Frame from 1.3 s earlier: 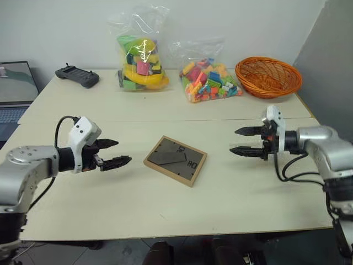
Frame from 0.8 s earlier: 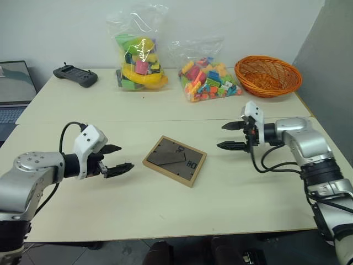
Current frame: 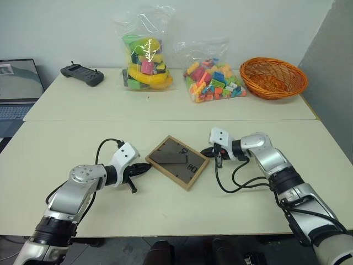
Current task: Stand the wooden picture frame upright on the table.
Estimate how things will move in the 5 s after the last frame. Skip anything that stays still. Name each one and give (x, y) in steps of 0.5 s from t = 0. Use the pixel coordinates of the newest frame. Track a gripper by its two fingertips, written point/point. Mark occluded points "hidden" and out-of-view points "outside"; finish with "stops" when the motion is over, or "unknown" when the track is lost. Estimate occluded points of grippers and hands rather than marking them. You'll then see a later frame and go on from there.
wooden picture frame: (178, 162) (175, 161) (173, 161) (176, 161) (166, 159) (168, 144) (172, 129) (174, 126) (176, 125) (176, 127) (181, 131)
left gripper: (149, 165)/(152, 166) (150, 162)/(153, 165) (149, 171)/(152, 171) (161, 172)/(164, 169) (170, 171)/(174, 168) (172, 161)/(175, 158) (175, 151)/(179, 147) (177, 149)/(181, 145) (178, 149)/(181, 146) (178, 147)/(181, 145) (182, 151)/(186, 149)
right gripper: (201, 152)/(200, 153) (200, 152)/(200, 154) (200, 147)/(200, 149) (195, 157)/(194, 159) (186, 160)/(185, 162) (192, 136)/(190, 140) (185, 116)/(181, 126) (185, 113)/(180, 126) (189, 113)/(184, 129) (205, 129)/(207, 112) (198, 133)/(194, 115)

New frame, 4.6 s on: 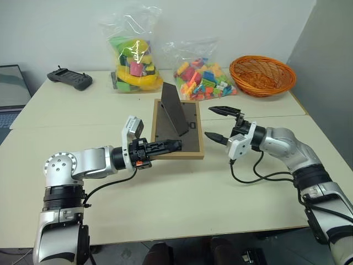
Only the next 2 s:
wooden picture frame: (177, 128) (181, 132) (186, 130) (194, 110) (189, 125)
left gripper: (179, 147)/(182, 145) (183, 152)/(186, 150) (177, 146)/(183, 142) (153, 148)/(170, 157) (146, 143)/(166, 157)
right gripper: (205, 133)/(208, 108) (196, 133)/(190, 116) (199, 130)/(194, 118) (201, 121)/(194, 123) (195, 136)/(190, 140)

